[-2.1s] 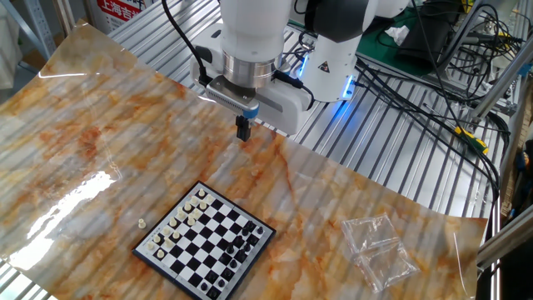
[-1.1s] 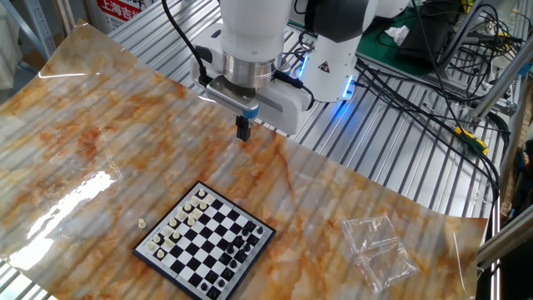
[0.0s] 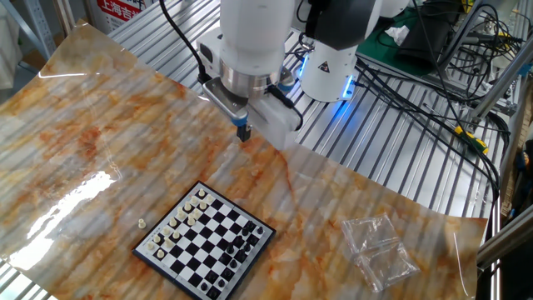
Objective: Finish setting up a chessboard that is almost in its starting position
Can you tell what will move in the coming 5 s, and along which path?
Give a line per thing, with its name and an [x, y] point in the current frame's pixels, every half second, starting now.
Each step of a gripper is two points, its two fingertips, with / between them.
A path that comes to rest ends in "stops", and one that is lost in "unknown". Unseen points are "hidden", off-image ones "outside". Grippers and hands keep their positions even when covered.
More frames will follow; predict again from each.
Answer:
gripper: [242, 137]/[242, 137] [243, 146]/[243, 146] [244, 155]/[244, 155] [243, 167]/[243, 167] [244, 168]/[244, 168] [245, 169]/[245, 169] [249, 180]/[249, 180] [255, 208]/[255, 208] [256, 218]/[256, 218] [254, 239]/[254, 239] [252, 249]/[252, 249]

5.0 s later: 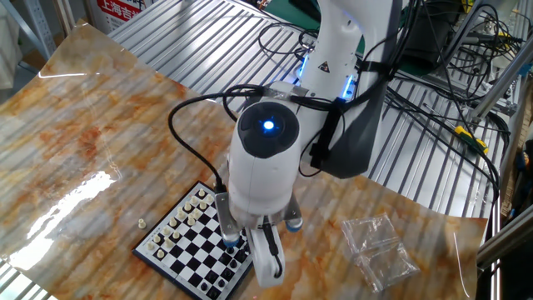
gripper: [252, 249]/[252, 249] [247, 265]/[247, 265] [247, 267]/[247, 267] [247, 267]/[247, 267] [248, 267]/[248, 267] [249, 268]/[249, 268] [251, 277]/[251, 277] [254, 293]/[254, 293] outside stops

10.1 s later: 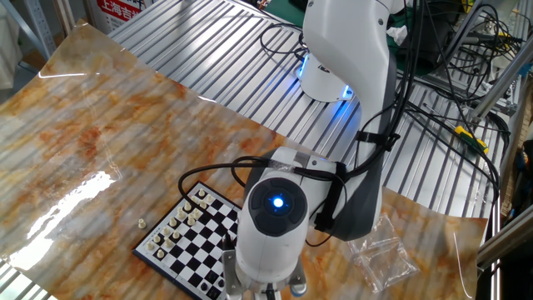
gripper: outside [260, 294]/[260, 294] [265, 284]/[265, 284] [270, 275]/[270, 275] [270, 274]/[270, 274] [269, 264]/[269, 264] [264, 263]/[264, 263] [264, 280]/[264, 280] [266, 293]/[266, 293] stops

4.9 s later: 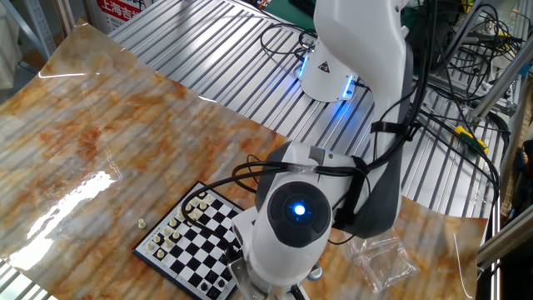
gripper: [263, 294]/[263, 294] [258, 298]/[258, 298] outside outside outside outside outside [245, 288]/outside [250, 286]/outside [253, 288]/outside [254, 289]/outside

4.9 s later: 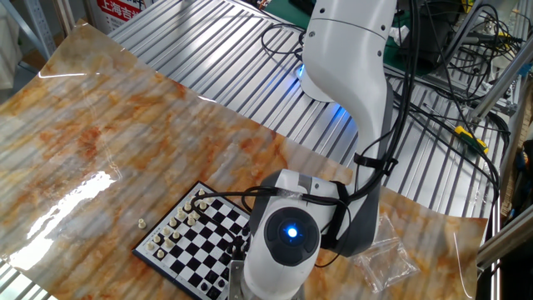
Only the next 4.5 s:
gripper: [254, 289]/outside [254, 289]/outside [254, 289]/outside [254, 289]/outside outside outside outside [252, 297]/[252, 297] [250, 289]/[250, 289] [248, 285]/[248, 286]

